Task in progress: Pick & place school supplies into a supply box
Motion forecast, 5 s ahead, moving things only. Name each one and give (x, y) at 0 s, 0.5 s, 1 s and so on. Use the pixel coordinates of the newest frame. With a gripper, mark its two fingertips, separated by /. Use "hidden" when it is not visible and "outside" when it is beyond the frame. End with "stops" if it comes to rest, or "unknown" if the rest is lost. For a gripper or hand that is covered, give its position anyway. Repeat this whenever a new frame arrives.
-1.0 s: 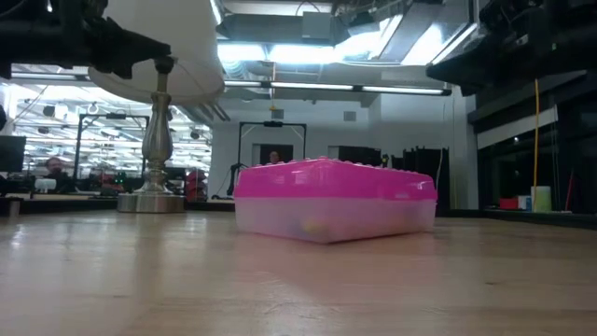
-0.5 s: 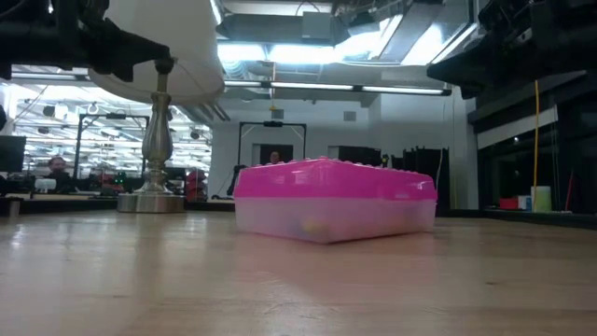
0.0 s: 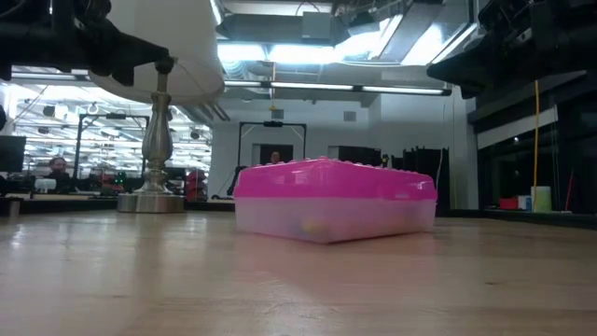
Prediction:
robot's left gripper: (168, 54)/(168, 54) (171, 68)/(171, 68) (168, 79)/(168, 79) (166, 84)/(166, 84) stops
robot's right gripper: (429, 70)/(428, 71) (428, 62)/(427, 63) (436, 63)/(435, 63) (445, 72)/(444, 72) (444, 101)/(444, 102) (444, 103)/(444, 104) (444, 103)/(444, 104) (476, 75)/(474, 77) (504, 66)/(501, 67) stops

